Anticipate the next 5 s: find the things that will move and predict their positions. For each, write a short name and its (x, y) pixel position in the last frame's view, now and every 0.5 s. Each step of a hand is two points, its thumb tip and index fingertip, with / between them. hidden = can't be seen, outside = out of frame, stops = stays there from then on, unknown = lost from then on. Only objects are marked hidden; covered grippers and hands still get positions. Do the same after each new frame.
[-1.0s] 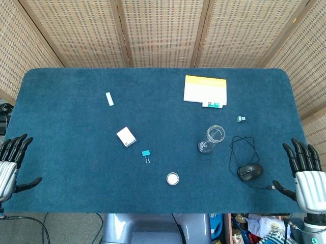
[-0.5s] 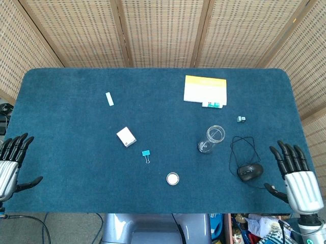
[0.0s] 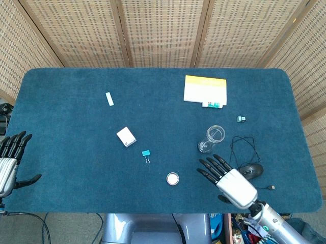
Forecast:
round metal tea strainer: (173, 178) (173, 178) (173, 178) (173, 178) (173, 178) (173, 178) (172, 178) (170, 174) (167, 156) (188, 128) (216, 129)
right robot hand: (219, 197)/(198, 169) (198, 186)/(178, 164) (181, 184)/(168, 168) (178, 184)/(168, 169) (175, 184)/(166, 170) (174, 184)/(166, 171) (174, 183)/(166, 172) (171, 179)/(164, 167) (170, 160)/(162, 146) (190, 130)/(184, 117) (218, 131)/(214, 117)

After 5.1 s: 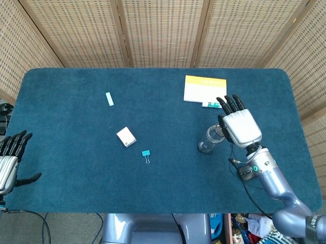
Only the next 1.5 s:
round metal tea strainer: (222, 130) (215, 133) stops
right robot hand: (224, 131)/(220, 117) (217, 134)/(213, 121) (217, 136)/(211, 119) (220, 143)/(206, 108)

